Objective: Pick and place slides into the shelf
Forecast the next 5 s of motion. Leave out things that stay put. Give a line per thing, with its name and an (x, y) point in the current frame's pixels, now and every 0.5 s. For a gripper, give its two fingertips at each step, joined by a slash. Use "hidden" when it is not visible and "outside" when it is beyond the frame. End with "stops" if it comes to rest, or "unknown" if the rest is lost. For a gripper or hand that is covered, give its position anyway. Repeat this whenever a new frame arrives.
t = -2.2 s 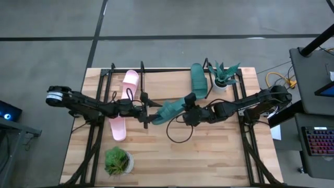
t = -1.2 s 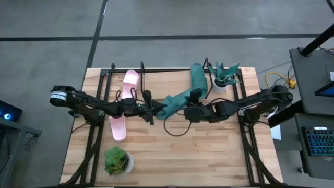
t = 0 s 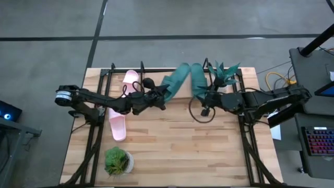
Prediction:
teal slide sandal: (174, 83) (176, 79) (179, 78) (179, 80) (181, 81) (183, 83) stops
robot's left gripper: (168, 85)/(168, 85) (171, 80)/(171, 80) (178, 81)/(178, 81) (181, 82)/(181, 82) (183, 81)/(183, 81) (186, 83)/(186, 84) (187, 84)/(188, 89) (190, 87)/(190, 93) (183, 93)/(183, 100) (164, 98)/(163, 106) (145, 86)/(148, 93)
robot's right gripper: (194, 93)/(197, 87) (196, 87)/(199, 81) (196, 87)/(200, 81) (197, 87)/(200, 81) (197, 87)/(200, 81) (197, 86)/(200, 81) (197, 86)/(200, 81) (197, 87)/(200, 81) (196, 87)/(199, 81) (191, 102)/(192, 97) (193, 108)/(194, 104)

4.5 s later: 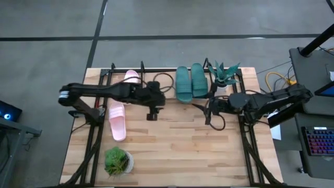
pink slide sandal: (129, 87) (129, 87) (129, 87) (129, 87) (129, 87) (129, 87) (130, 87) (131, 86) (131, 81) (132, 74) (133, 68)
robot's left gripper: (164, 98)/(163, 106) (145, 86)/(148, 93) (135, 79)/(136, 85) (134, 77)/(134, 84) (131, 81)/(131, 87) (131, 79)/(131, 84) (127, 77)/(128, 82) (128, 75)/(129, 80) (124, 75)/(124, 75) (114, 62)/(114, 62) (124, 58)/(124, 58)
robot's right gripper: (191, 102)/(192, 97) (193, 108)/(194, 104) stops

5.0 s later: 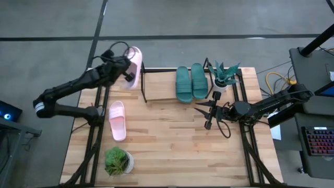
pink slide sandal: (133, 68) (145, 72) (157, 76) (163, 80) (164, 82) (165, 84) stops
robot's left gripper: (124, 58)/(124, 58) (147, 58)/(147, 58) (156, 66)/(156, 66) (158, 70)/(158, 70) (159, 73)/(159, 73) (162, 74)/(162, 74) (163, 75)/(163, 75) (165, 75)/(166, 80) (162, 76)/(161, 82) (164, 76)/(164, 81) (164, 74)/(164, 78)

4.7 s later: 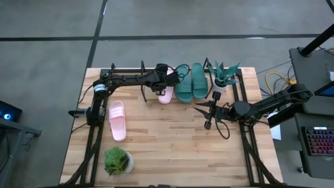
robot's left gripper: (163, 74)/(163, 79) (164, 75)/(164, 78) (164, 75)/(164, 75) (163, 72)/(163, 72) (162, 72)/(162, 72) (163, 74)/(163, 74) (164, 75)/(166, 77) (164, 75)/(167, 82) (162, 85)/(164, 94) (155, 93)/(156, 103) (134, 104)/(137, 114)

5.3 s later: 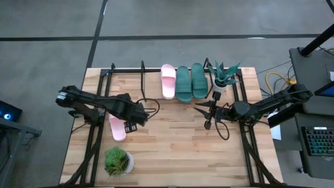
robot's left gripper: (131, 109)/(133, 119) (125, 111)/(126, 120) (121, 110)/(122, 119) (117, 110)/(118, 119) (117, 110)/(118, 118) (116, 108)/(117, 116) (115, 108)/(117, 116) (121, 112)/(123, 120) (117, 111)/(118, 119) stops

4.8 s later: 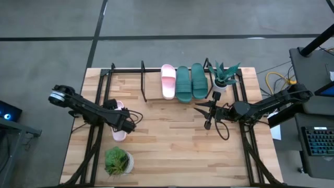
pink slide sandal: (118, 121) (117, 121) (116, 121) (122, 122) (129, 124) (133, 125) (139, 126) (146, 125) (153, 124) (157, 113) (160, 102)
robot's left gripper: (116, 110)/(118, 118) (116, 113)/(117, 115) (116, 113)/(116, 113) (122, 113)/(122, 113) (129, 114)/(129, 114) (134, 116)/(134, 116) (141, 117)/(141, 117) (147, 116)/(147, 116) (154, 114)/(154, 114) (156, 108)/(156, 108) (158, 94)/(158, 94)

